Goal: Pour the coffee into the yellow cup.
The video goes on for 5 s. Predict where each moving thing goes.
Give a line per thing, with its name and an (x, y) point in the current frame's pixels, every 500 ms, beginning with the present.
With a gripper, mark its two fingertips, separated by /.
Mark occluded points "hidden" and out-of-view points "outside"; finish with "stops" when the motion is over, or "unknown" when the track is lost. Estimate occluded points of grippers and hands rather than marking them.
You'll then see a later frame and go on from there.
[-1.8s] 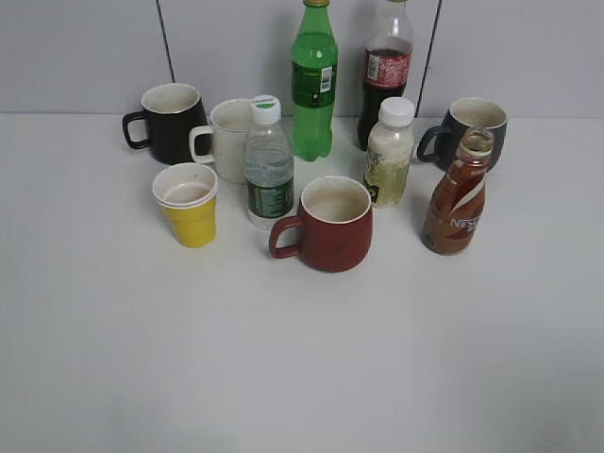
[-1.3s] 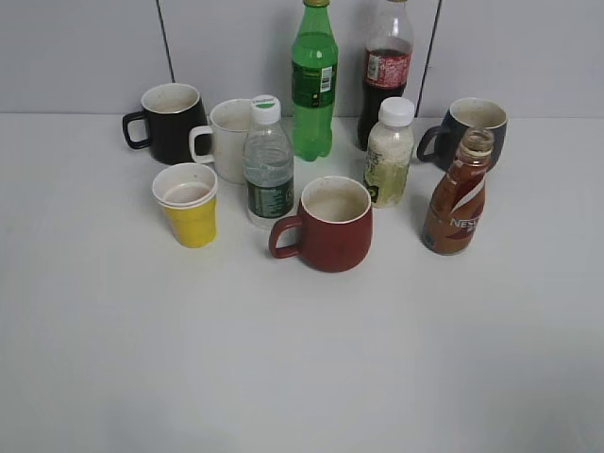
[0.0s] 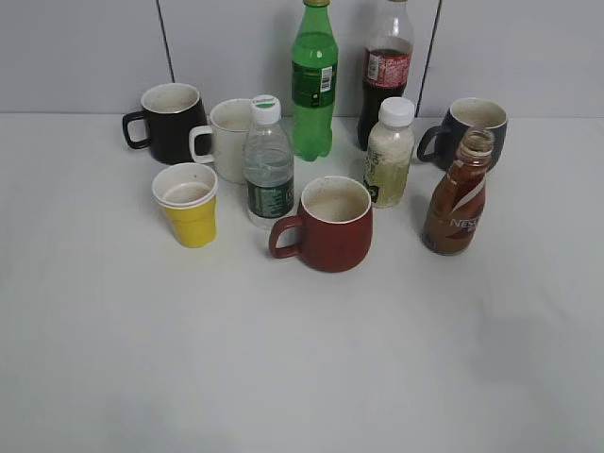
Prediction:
yellow paper cup: (187, 204) (187, 204) (187, 204) (187, 204) (188, 203) (199, 197) (202, 191) (205, 189) (205, 189) (201, 198) (197, 208)
robot's left gripper: outside outside (45, 144)/(66, 151) (89, 218)/(124, 234) (146, 199)/(179, 223) (181, 188)/(212, 213) (196, 189)/(225, 213) (213, 182)/(242, 206) (216, 186)/(234, 200) (202, 195)/(220, 209) (209, 205)/(225, 223)
robot's right gripper: outside outside (494, 170)/(554, 155) (464, 219)/(518, 203) (448, 238)/(498, 222) (448, 234)/(497, 219) (452, 233)/(502, 218) (453, 233)/(503, 218) (452, 228)/(502, 214) (441, 207)/(490, 194) (418, 224)/(462, 215)

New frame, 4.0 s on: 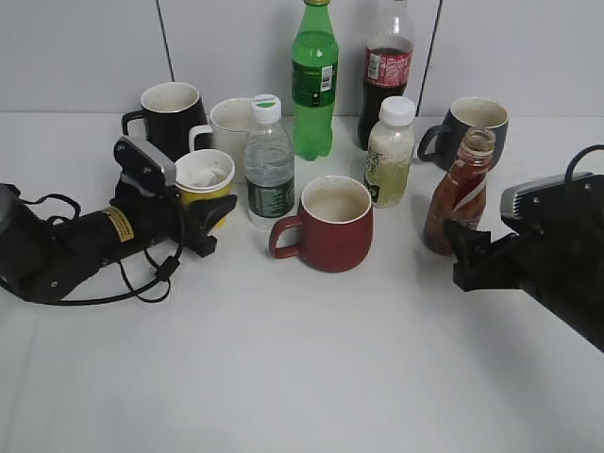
yellow paper cup: (205, 189) (200, 199) (196, 208) (208, 219) (220, 220) (236, 208) (251, 200) (270, 215) (275, 216) (275, 232) (278, 238)
brown Nescafe coffee bottle: (457, 196) (455, 196) (453, 195) (452, 193) (447, 179) (410, 136) (354, 131) (336, 141) (336, 138) stops
robot's left gripper: (215, 187)/(233, 201) (201, 196)/(219, 210) (210, 206)/(226, 224) (224, 215)/(238, 234) (239, 219)/(253, 239) (263, 199)/(278, 220) (271, 198)/(286, 218) (291, 213)/(306, 234) (296, 213)/(309, 238) (298, 229)/(311, 253) (302, 235)/(313, 260)
robot's right gripper: (451, 226)/(501, 212) (438, 211)/(487, 198) (418, 223)/(461, 214) (418, 211)/(455, 205) (412, 203)/(449, 186) (361, 166)/(395, 134) (330, 152)/(352, 108) (327, 154)/(337, 106) (333, 145)/(339, 97) (334, 138)/(338, 90) (335, 134)/(336, 87)

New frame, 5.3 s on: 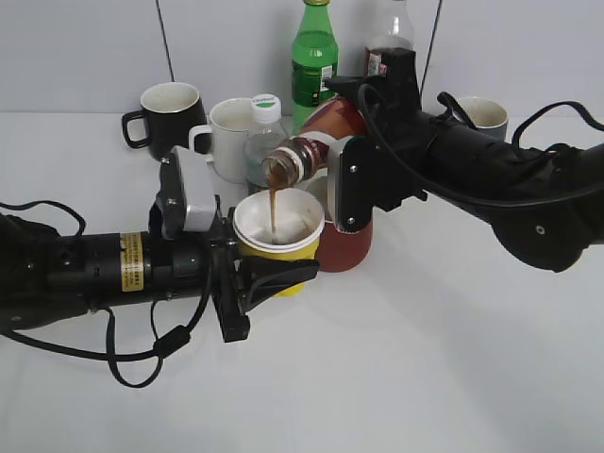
yellow paper cup: (278, 241) (279, 242) (279, 243) (279, 243) (279, 243) (264, 229) (248, 215) (195, 189) (160, 183) (168, 196) (170, 199)
brown Nescafe coffee bottle: (336, 135) (335, 134) (335, 133) (335, 131) (335, 130) (359, 105) (383, 79) (455, 105) (484, 155) (473, 173) (469, 180)
robot's left gripper: (303, 239)/(314, 265) (304, 240)/(315, 267) (304, 241)/(315, 267) (304, 241)/(315, 267) (304, 241)/(315, 267) (303, 240)/(314, 267) (283, 219)/(295, 242) (207, 179)/(223, 194) (174, 180)/(193, 190) (181, 196)/(200, 205) (182, 204)/(208, 219)
robot's right gripper: (335, 131)/(336, 83) (335, 128)/(335, 81) (335, 128)/(335, 81) (335, 126)/(335, 79) (334, 123)/(335, 76) (337, 121)/(343, 73) (352, 106)/(384, 66) (419, 144)/(463, 130) (446, 186)/(488, 177) (437, 199)/(477, 189) (436, 199)/(477, 189)

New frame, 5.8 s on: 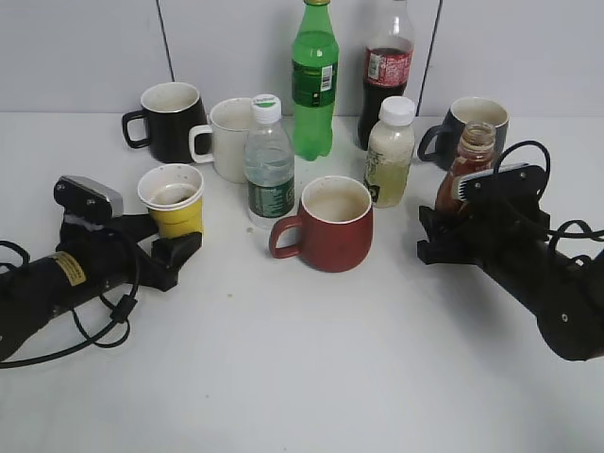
brown Nescafe coffee bottle: (462, 191) (458, 195) (454, 199) stops
robot's left gripper: (162, 223)/(196, 237) (157, 229)/(192, 243) (124, 231)/(163, 244) (58, 156)/(105, 167) (31, 169)/(82, 179) outside outside stops
robot's right gripper: (428, 212)/(467, 202) (417, 221)/(456, 212) (422, 237)/(468, 228) (444, 256)/(493, 250) (490, 249)/(547, 240) outside outside outside stops

